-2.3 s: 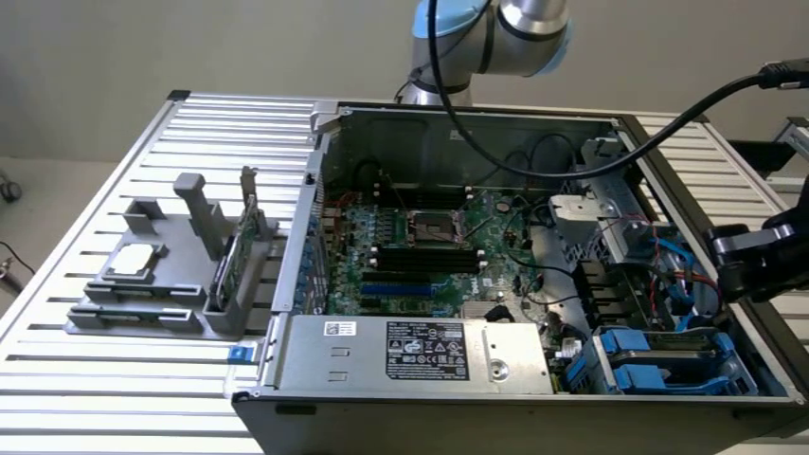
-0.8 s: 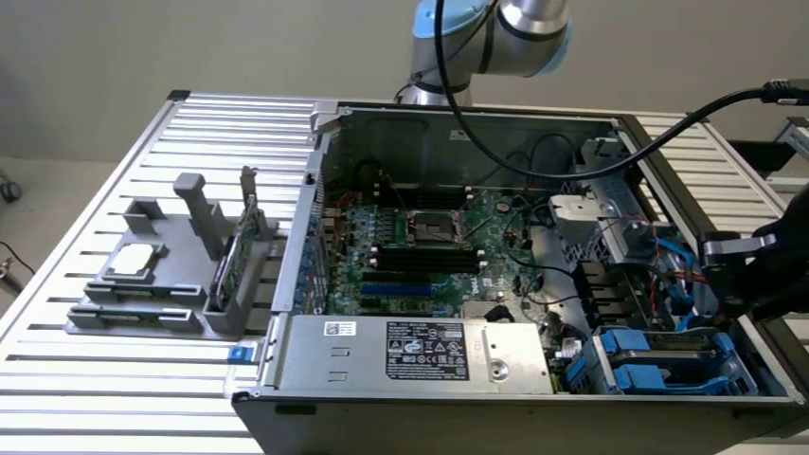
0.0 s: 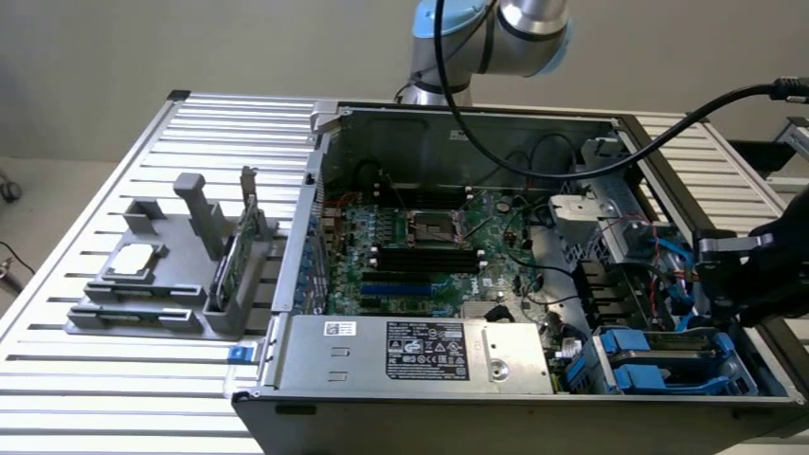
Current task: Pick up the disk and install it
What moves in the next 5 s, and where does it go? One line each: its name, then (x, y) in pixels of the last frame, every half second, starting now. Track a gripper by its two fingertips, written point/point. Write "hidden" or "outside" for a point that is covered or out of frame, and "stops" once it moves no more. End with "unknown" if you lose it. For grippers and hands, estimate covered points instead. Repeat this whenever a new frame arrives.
gripper: (749, 313)/(723, 308) (748, 314)/(722, 309) (751, 318)/(725, 311) (753, 326)/(727, 317) (754, 332)/(727, 322) (749, 331)/(724, 320) (743, 324)/(718, 313) stops

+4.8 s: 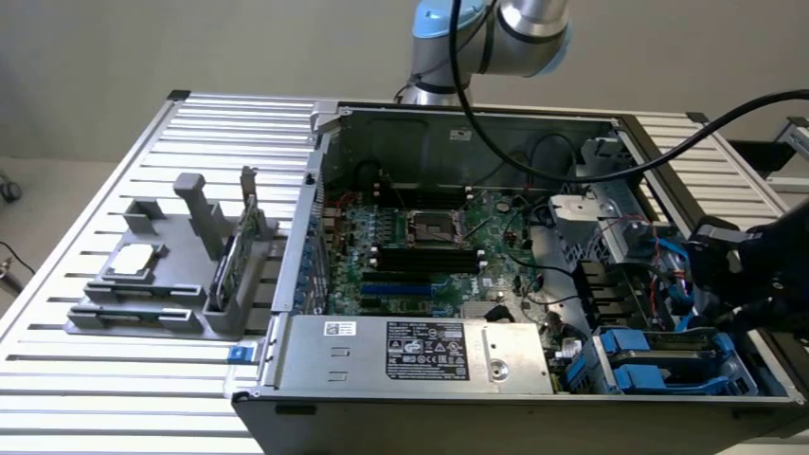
gripper: (741, 321)/(717, 308) (739, 324)/(716, 311) (736, 325)/(714, 311) (734, 325)/(712, 311) (733, 327)/(712, 312) (733, 333)/(712, 318) stops

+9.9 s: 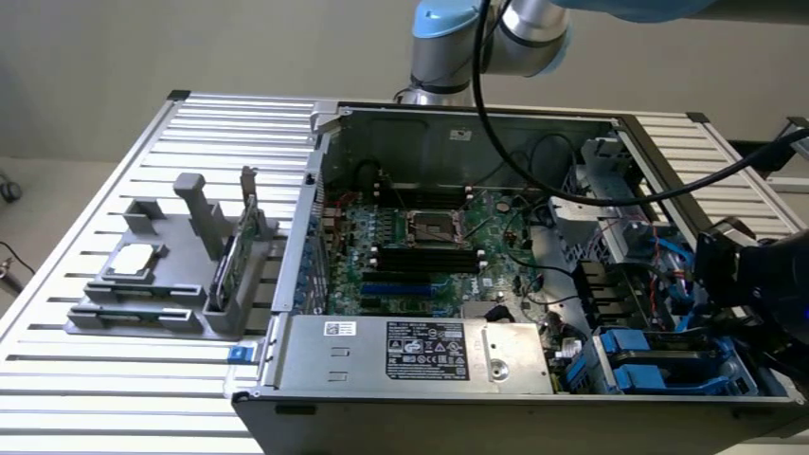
gripper: (722, 326)/(707, 308) (721, 324)/(706, 305) (720, 322)/(705, 304) (714, 314)/(709, 308) (712, 313)/(707, 306) (707, 309)/(702, 302) (696, 308)/(691, 301) (689, 312)/(684, 305) (689, 321)/(684, 314) stops

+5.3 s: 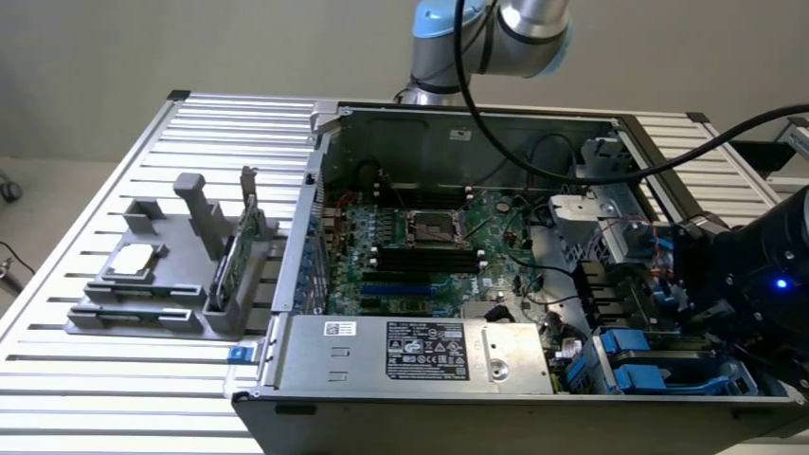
gripper: (693, 324)/(688, 317) (695, 325)/(689, 318) (695, 326)/(690, 319) (696, 328)/(691, 321) (697, 329)/(691, 322) (698, 331)/(692, 323) (700, 334)/(695, 326) (704, 341)/(699, 334) stops

